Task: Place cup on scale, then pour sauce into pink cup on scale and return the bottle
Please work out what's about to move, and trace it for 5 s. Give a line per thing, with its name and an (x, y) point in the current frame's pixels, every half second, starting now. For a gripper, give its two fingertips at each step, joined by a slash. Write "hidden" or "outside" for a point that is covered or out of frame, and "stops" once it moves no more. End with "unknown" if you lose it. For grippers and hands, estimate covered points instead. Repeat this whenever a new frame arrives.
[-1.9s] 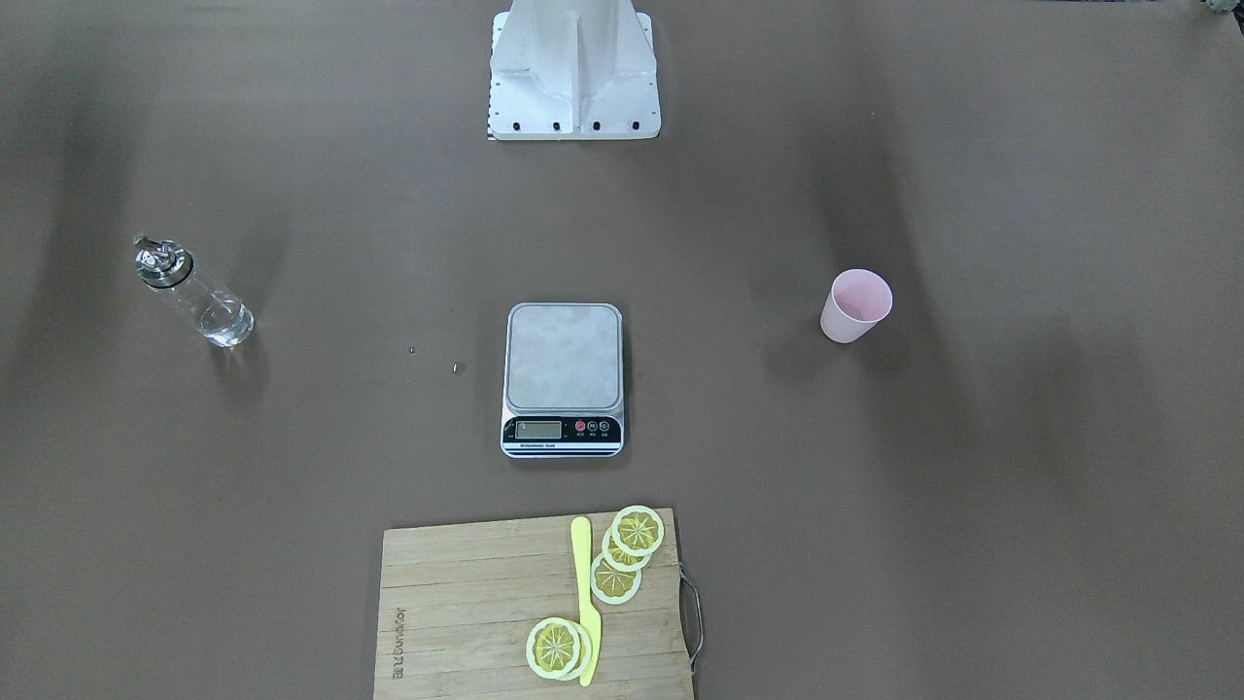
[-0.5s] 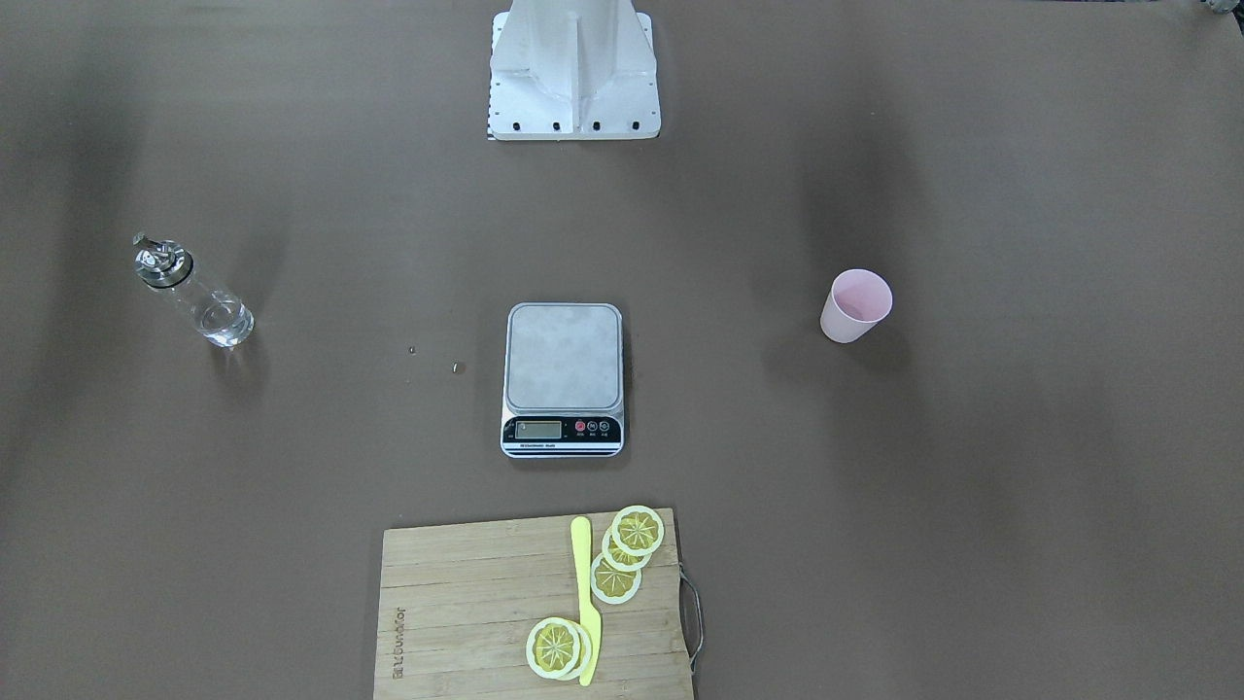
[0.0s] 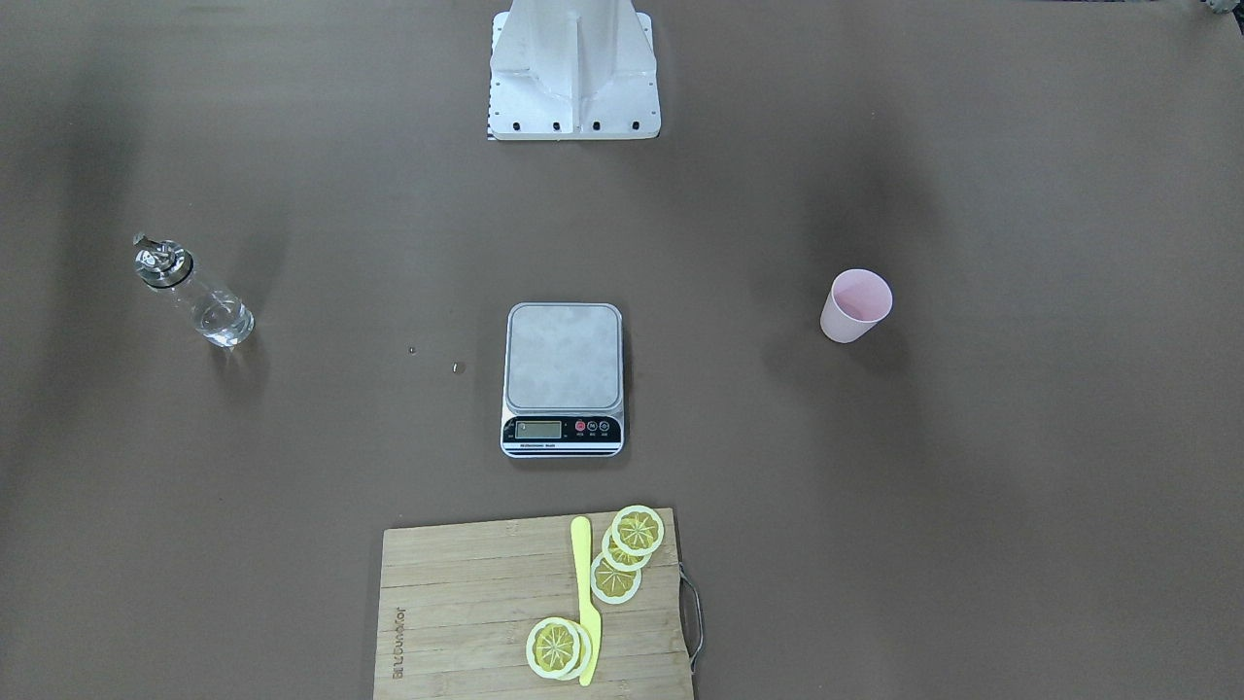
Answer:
right gripper: outside outside outside outside outside (948, 273)/(1008, 282) (899, 293)/(949, 303) (873, 303)/(912, 311) (871, 302)/(898, 308) (871, 299)/(888, 303) (871, 296)/(879, 298)

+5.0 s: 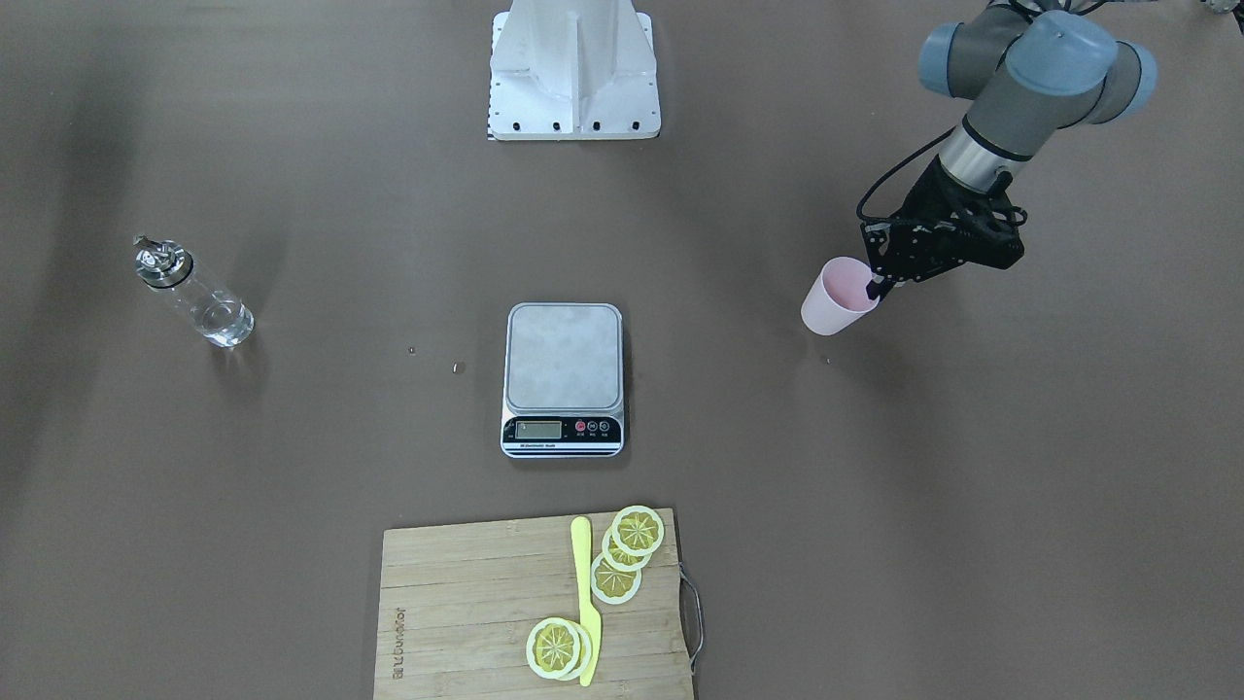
pink plastic cup: (840, 296) (733, 291) (633, 291) (594, 320) (564, 342) stops
right gripper: (871, 296)/(879, 297) (763, 290)/(772, 291) (663, 289)/(672, 289) (625, 318)/(633, 318) (595, 340)/(602, 340) (594, 340)/(602, 340) (593, 340)/(601, 340) (591, 339)/(600, 339) (577, 332)/(604, 333) (548, 316)/(615, 319) (610, 297)/(700, 301)

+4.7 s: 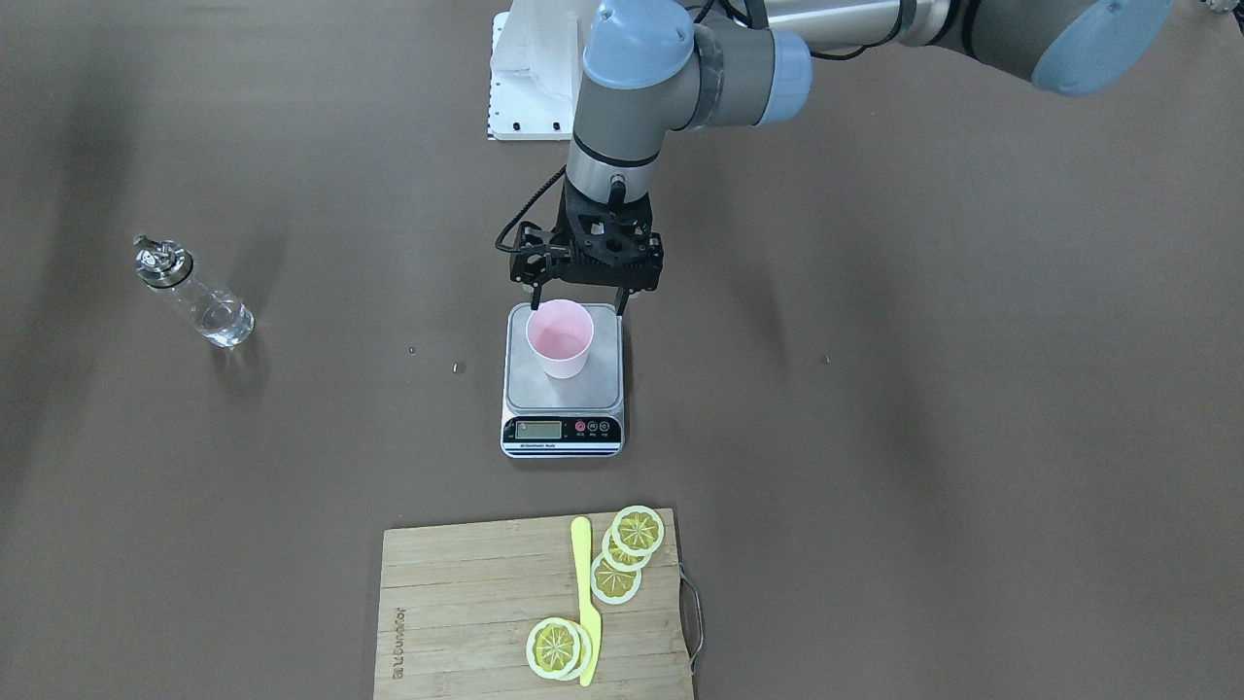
right gripper: (535, 309)/(620, 313) (677, 286)/(770, 290) (805, 264)/(904, 270) outside outside outside outside outside outside outside outside
left gripper: outside outside outside outside outside outside (82, 231)/(160, 221) (112, 241)/(191, 231) (140, 249)/(221, 241) (160, 260)/(242, 252) (160, 275)/(243, 268)

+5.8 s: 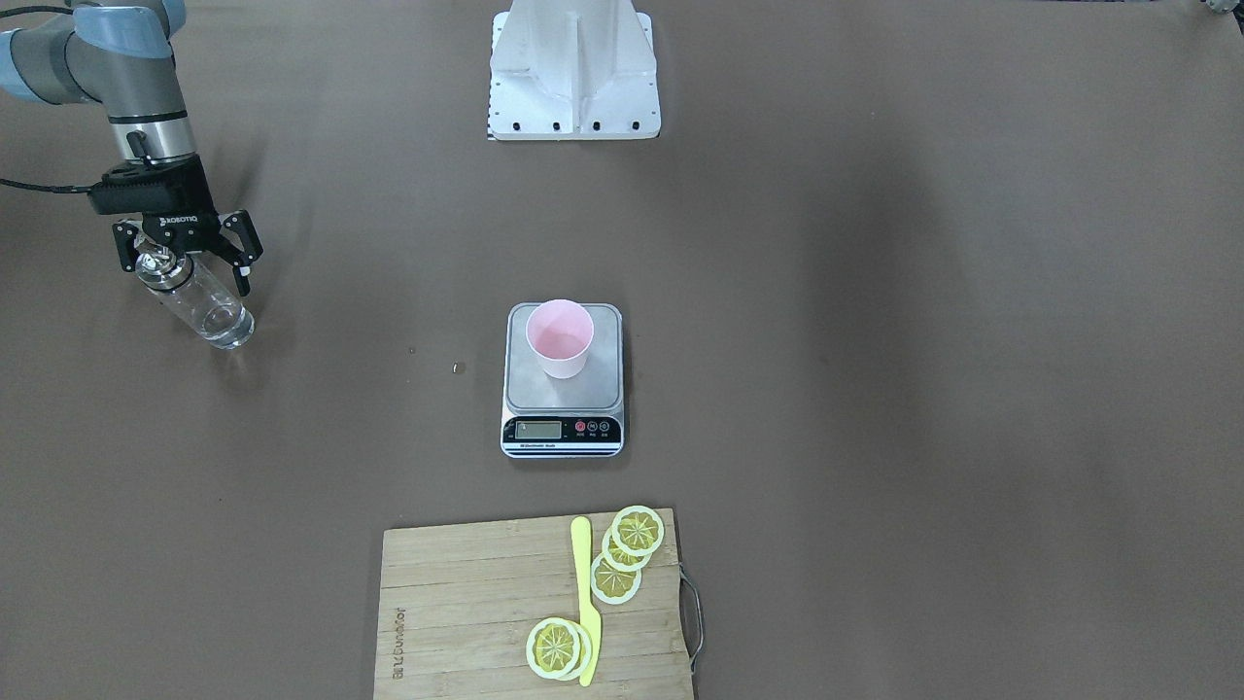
left gripper: (161, 299)/(245, 294) (165, 305)/(249, 299) (169, 310)/(253, 304) (172, 319)/(255, 312) (175, 327)/(257, 320) (174, 334)/(255, 326) (168, 337)/(245, 329) (162, 340)/(236, 332) (161, 328)/(228, 320) (160, 322)/(226, 314) (158, 317)/(224, 309)

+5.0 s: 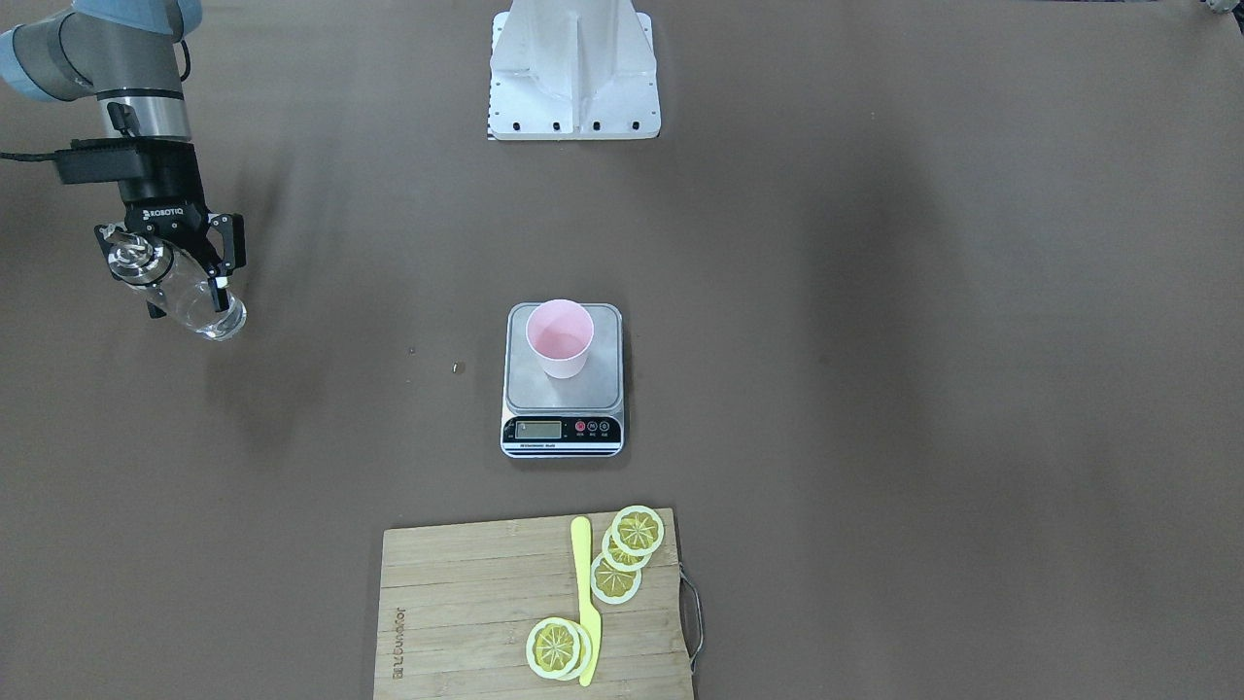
clear glass bottle with metal spout: (177, 284) (187, 276) (197, 268) (205, 266) (221, 271) (262, 301) (311, 303) (362, 300) (383, 303) stops
left gripper: (157, 317)/(224, 309) (168, 310)/(235, 299) (178, 303)/(246, 290) (185, 301)/(253, 287) (197, 305)/(266, 293) (229, 329)/(300, 328) (271, 327)/(341, 332) (315, 321)/(382, 331) (332, 321)/(397, 337) stops

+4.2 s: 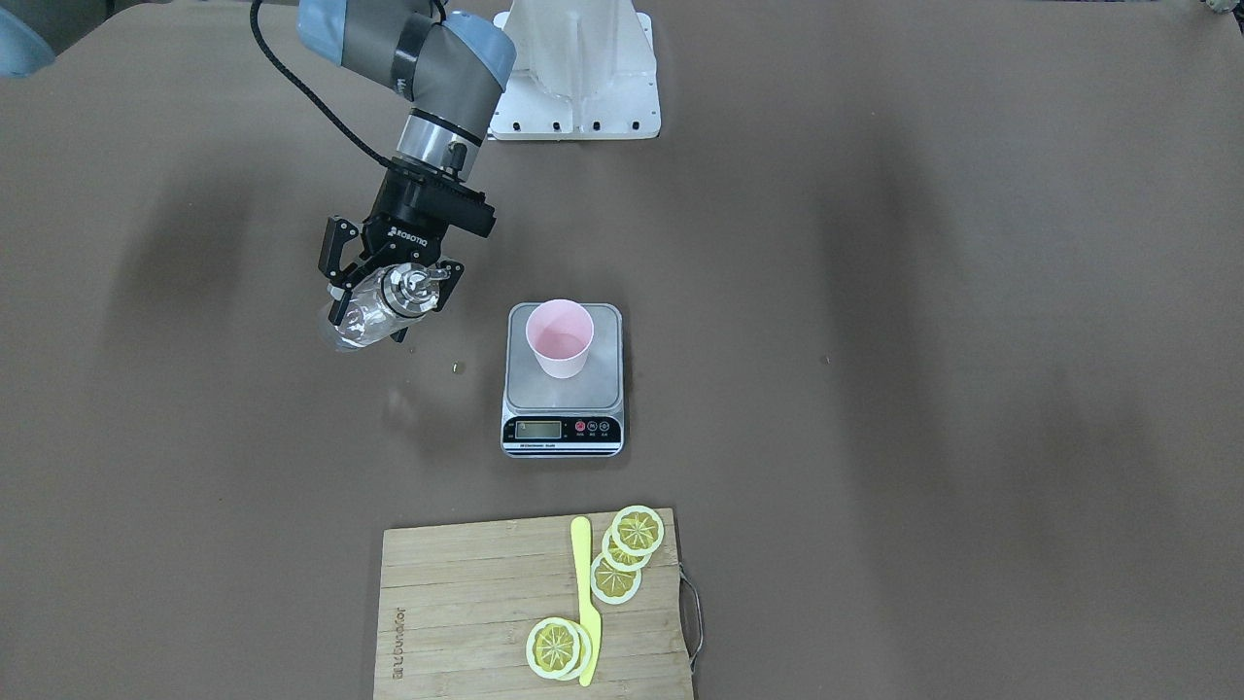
clear glass bottle with metal spout: (387, 305) (388, 306) (386, 305) (378, 299) (397, 301) (413, 300) (406, 293) (399, 288) (395, 284) (401, 283) (407, 282)
left gripper: (334, 323)/(398, 340) (335, 319)/(397, 344) (333, 312)/(391, 344) (325, 298)/(378, 338) (349, 299)/(397, 339) (368, 298)/(413, 339) (361, 289)/(404, 330) (356, 282)/(395, 327) (350, 277)/(388, 323) (359, 275)/(392, 321) (369, 274)/(397, 319)

